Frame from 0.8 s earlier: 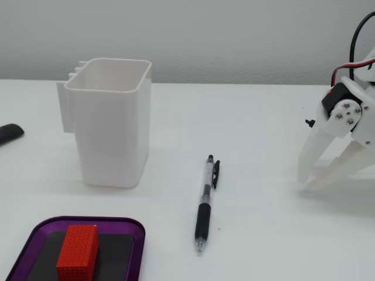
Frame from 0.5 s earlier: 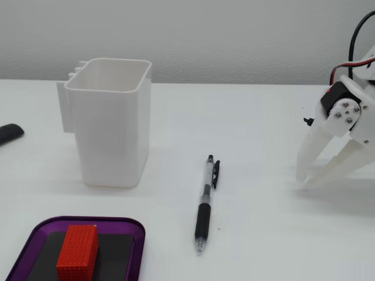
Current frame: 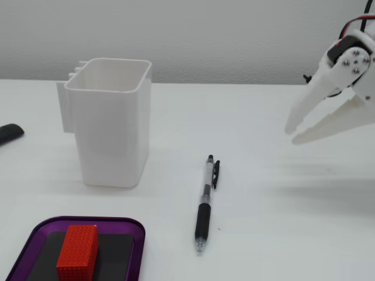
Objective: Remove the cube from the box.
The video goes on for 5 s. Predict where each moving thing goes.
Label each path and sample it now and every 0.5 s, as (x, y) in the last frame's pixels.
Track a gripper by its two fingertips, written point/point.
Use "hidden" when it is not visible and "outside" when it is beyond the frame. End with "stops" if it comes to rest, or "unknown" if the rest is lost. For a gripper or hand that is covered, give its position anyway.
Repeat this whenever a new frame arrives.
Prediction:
red block: (78, 254) (78, 254) (78, 254) (78, 254) (78, 254) (85, 253) (93, 252) (87, 182) (170, 120) (275, 141) (293, 193)
white robot gripper: (288, 132)/(294, 142) (309, 166)/(321, 168) (177, 185)/(218, 190) (45, 204)/(115, 212) (37, 231)/(109, 238) (54, 244)/(111, 249) (70, 257)/(113, 260) (62, 187)/(109, 194) (144, 127)/(189, 131) (249, 149)/(290, 145) (269, 200)/(306, 195)

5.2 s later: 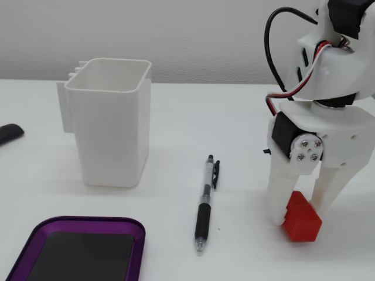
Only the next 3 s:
red block: (301, 217) (289, 221) stops
white robot gripper: (278, 224)/(313, 219) (255, 197)/(300, 201) (236, 133)/(290, 152) (257, 151)/(301, 173) (271, 165)/(308, 186) (300, 181)/(308, 188) (300, 181)/(308, 188)

